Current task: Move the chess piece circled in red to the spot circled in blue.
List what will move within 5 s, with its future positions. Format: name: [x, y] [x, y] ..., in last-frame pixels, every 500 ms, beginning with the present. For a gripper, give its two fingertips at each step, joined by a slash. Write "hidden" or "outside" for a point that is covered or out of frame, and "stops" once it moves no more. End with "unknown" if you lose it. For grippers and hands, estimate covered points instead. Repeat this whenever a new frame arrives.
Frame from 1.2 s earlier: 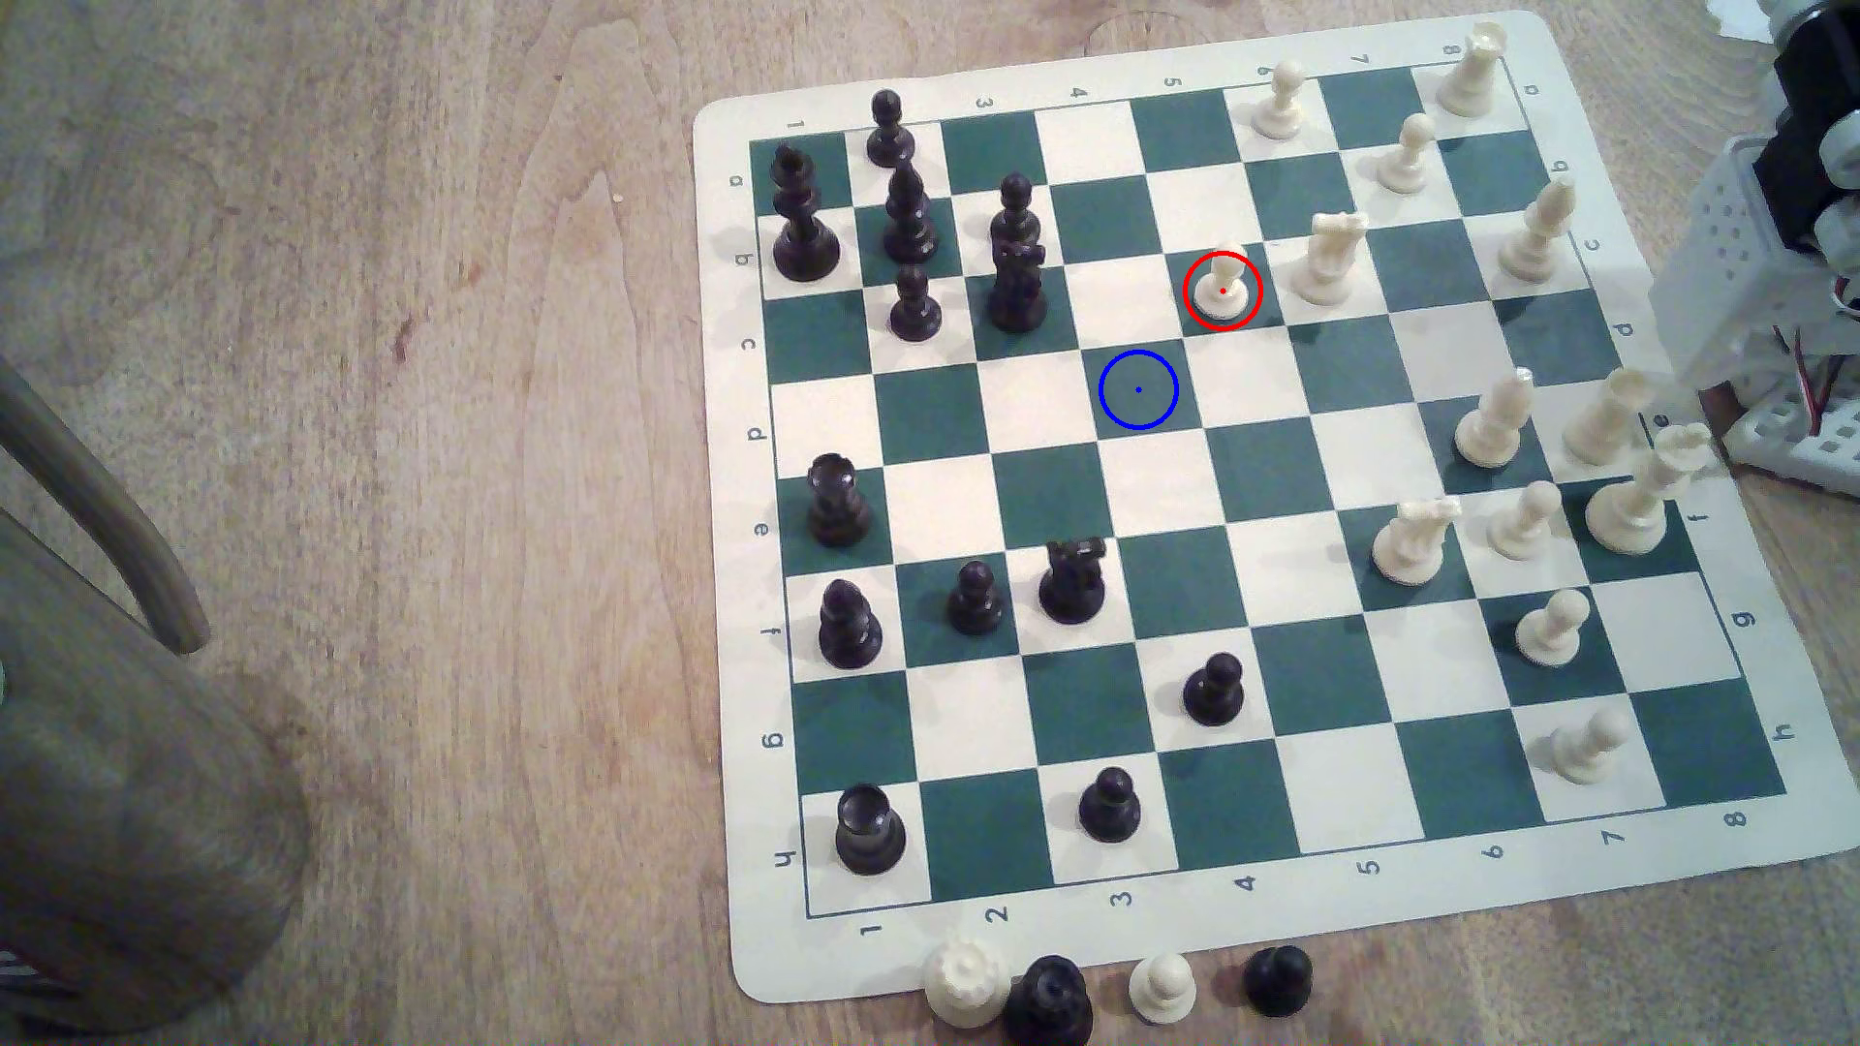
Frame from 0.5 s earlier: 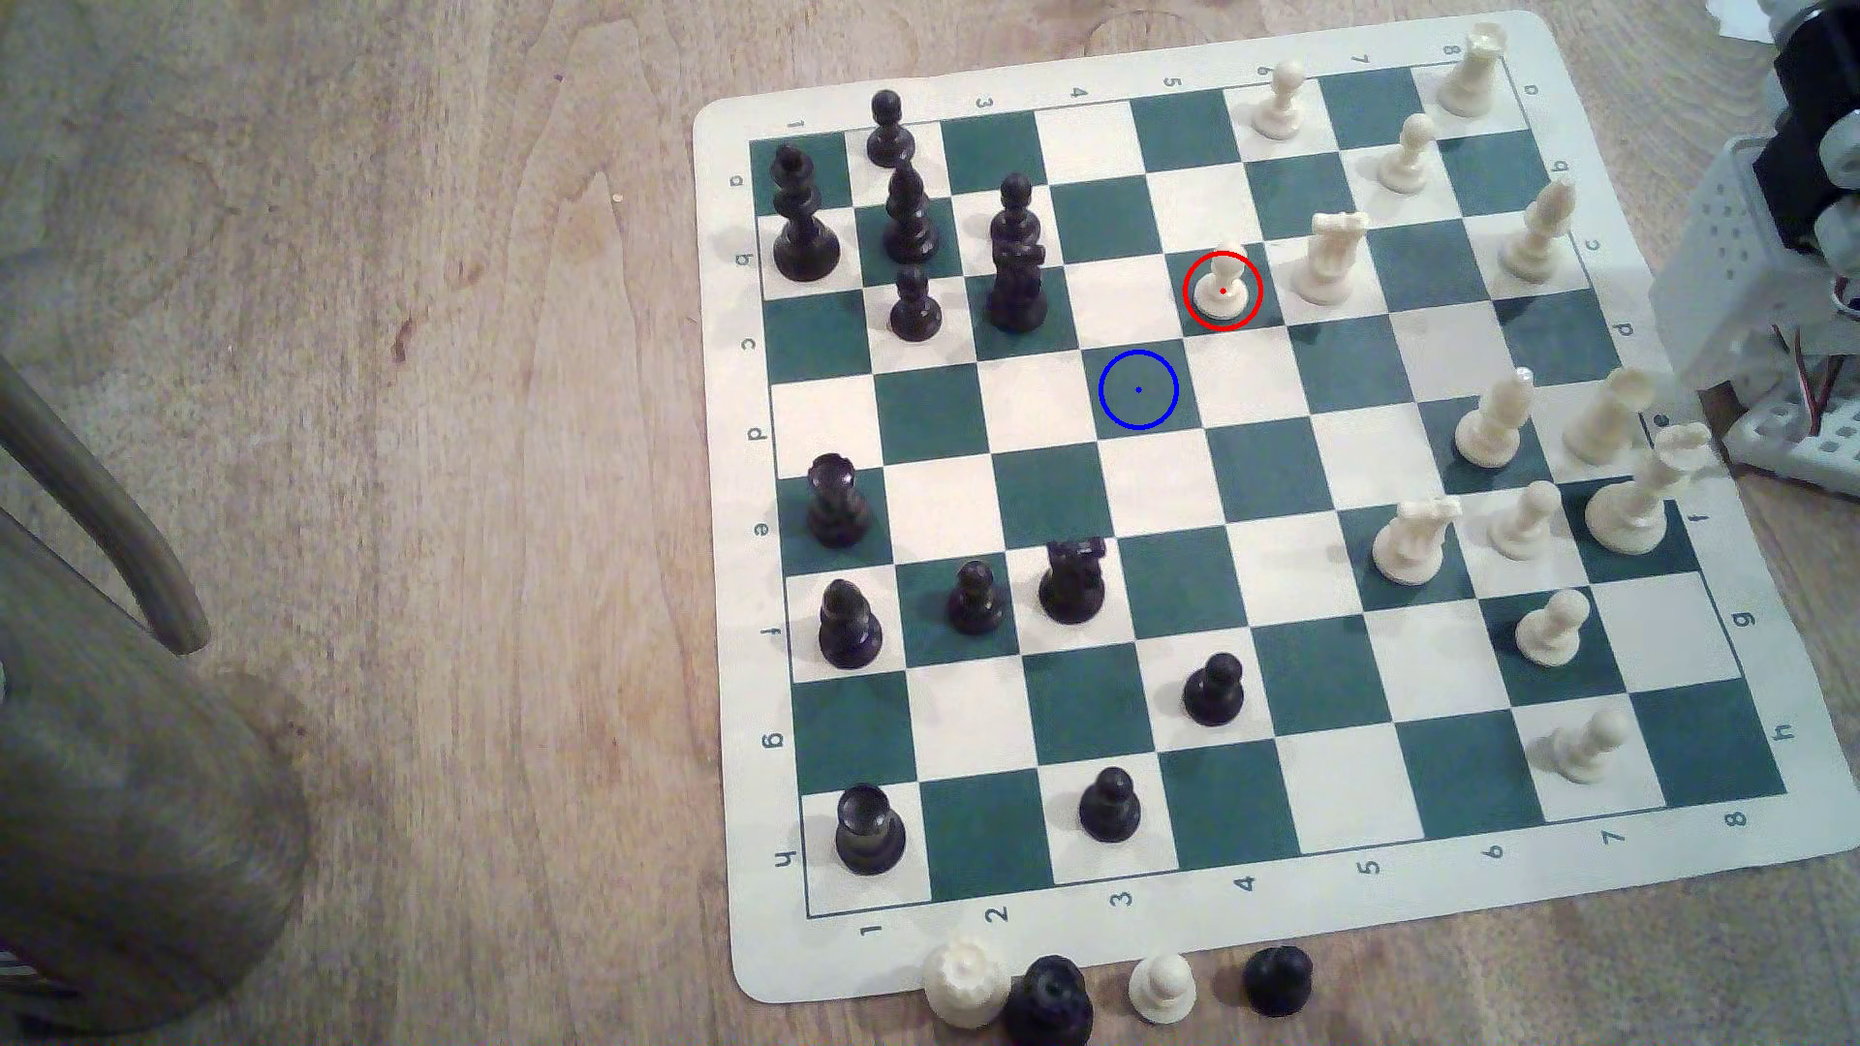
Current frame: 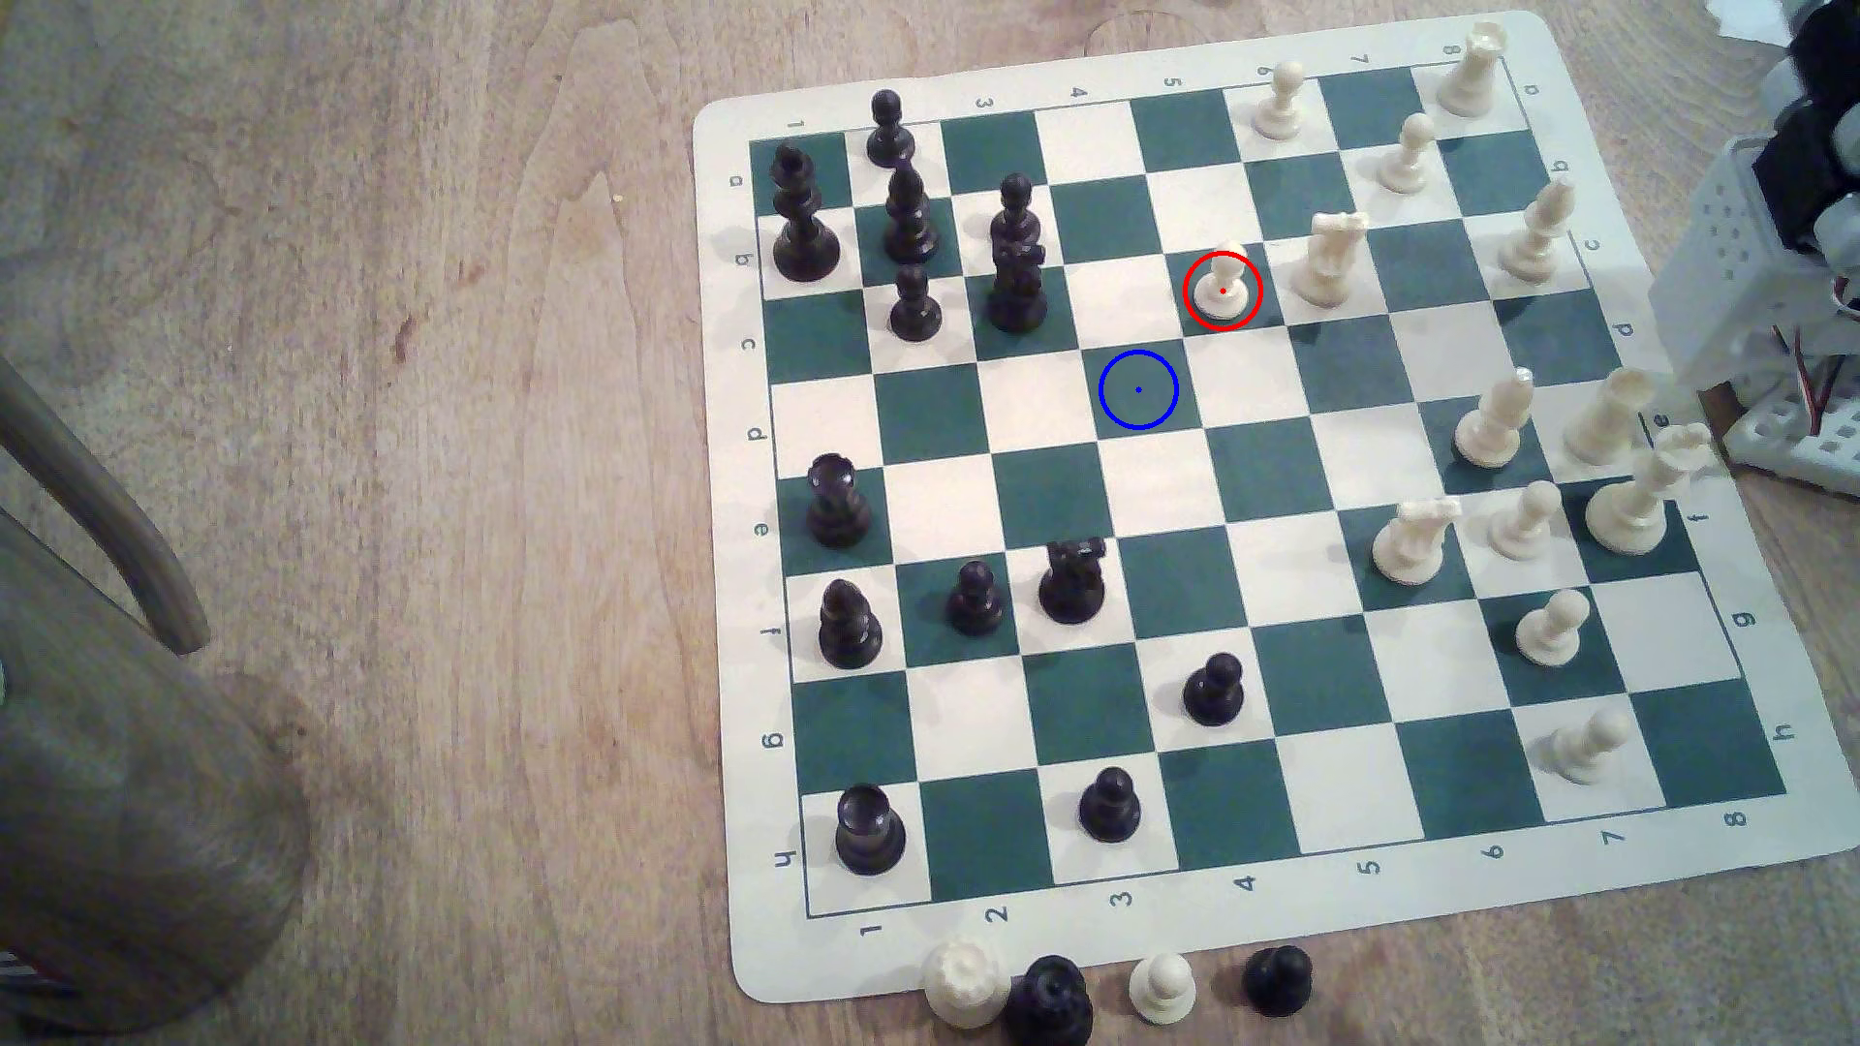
gripper: outside outside outside outside [1209, 91]/[1210, 87] [1164, 229]/[1175, 201] [1181, 258]/[1194, 231] [1180, 298]/[1191, 270] [1182, 302]/[1193, 275] [1180, 300]/[1184, 288] [1153, 278]/[1158, 266]

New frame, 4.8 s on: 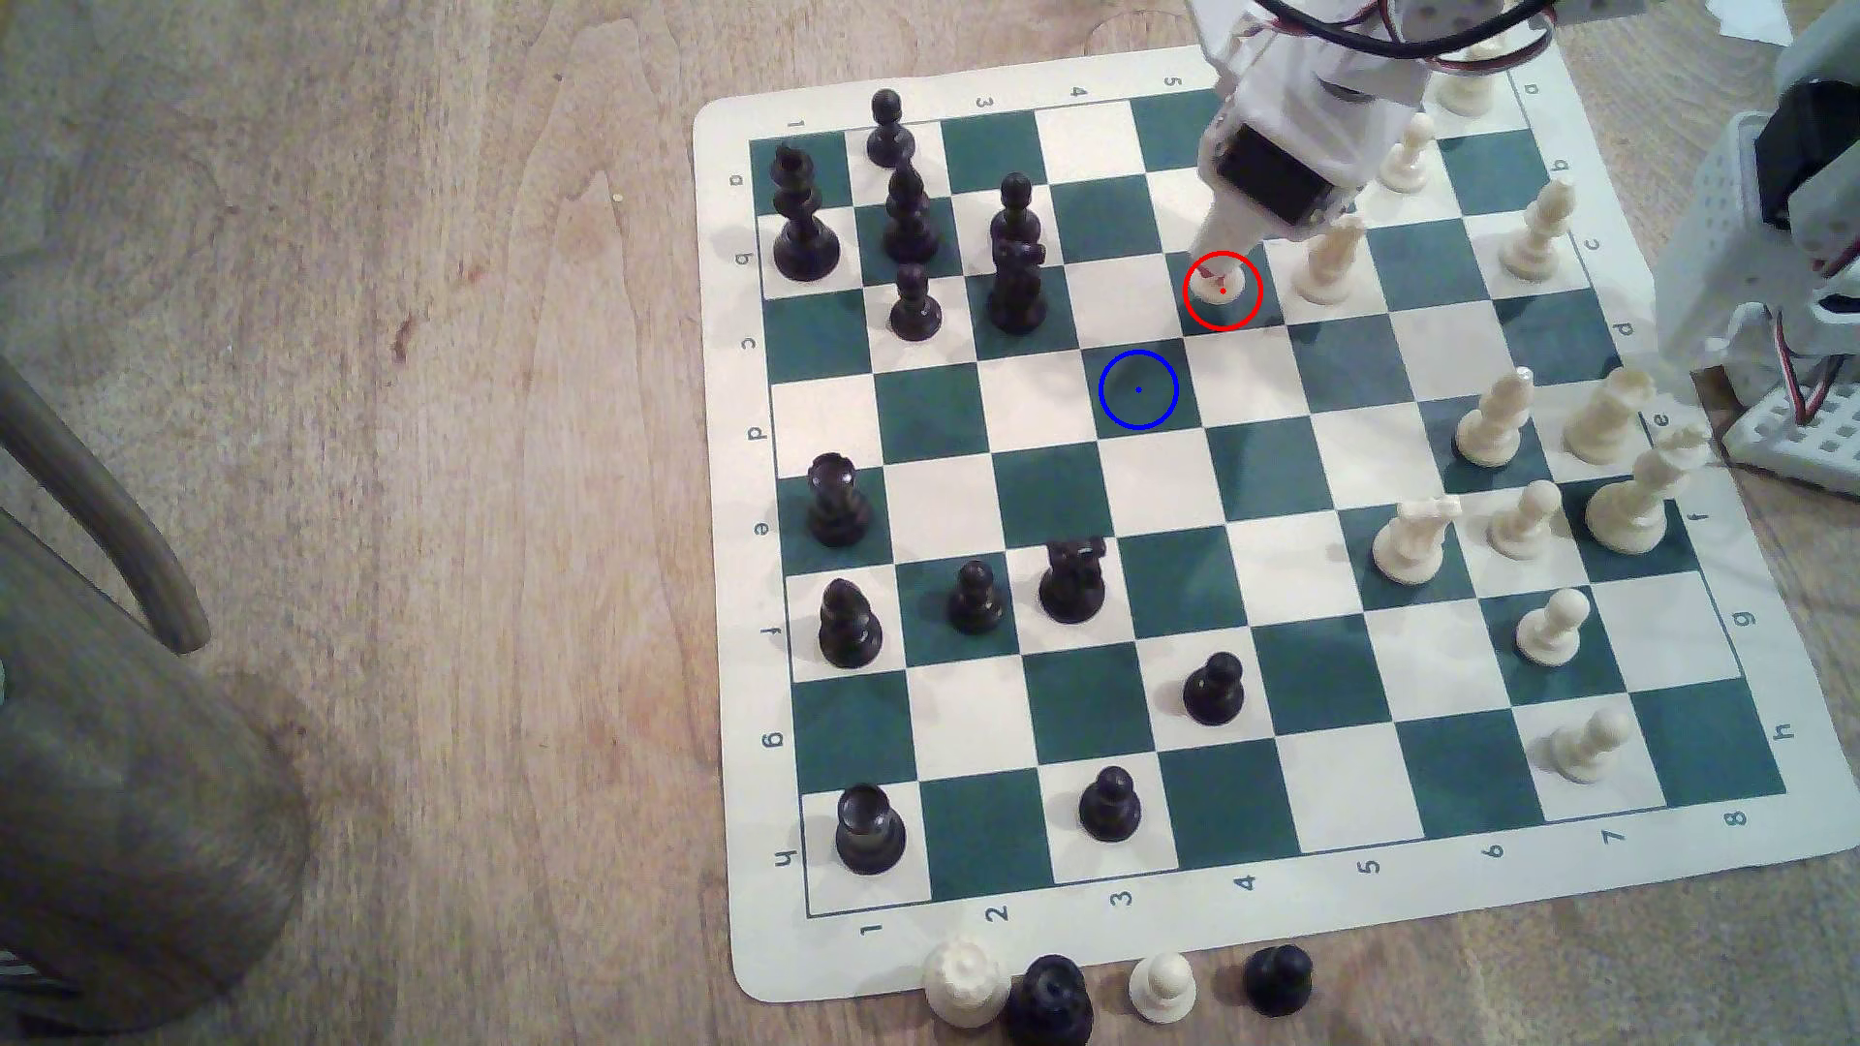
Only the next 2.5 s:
white pawn: [1218, 273] [1162, 307] [1142, 367] stops
gripper: [1178, 287]/[1184, 275] [1115, 306]/[1119, 292] [1119, 395]/[1122, 381] [1113, 409]/[1115, 395] [1109, 404]/[1112, 390] [1108, 410]/[1116, 375]

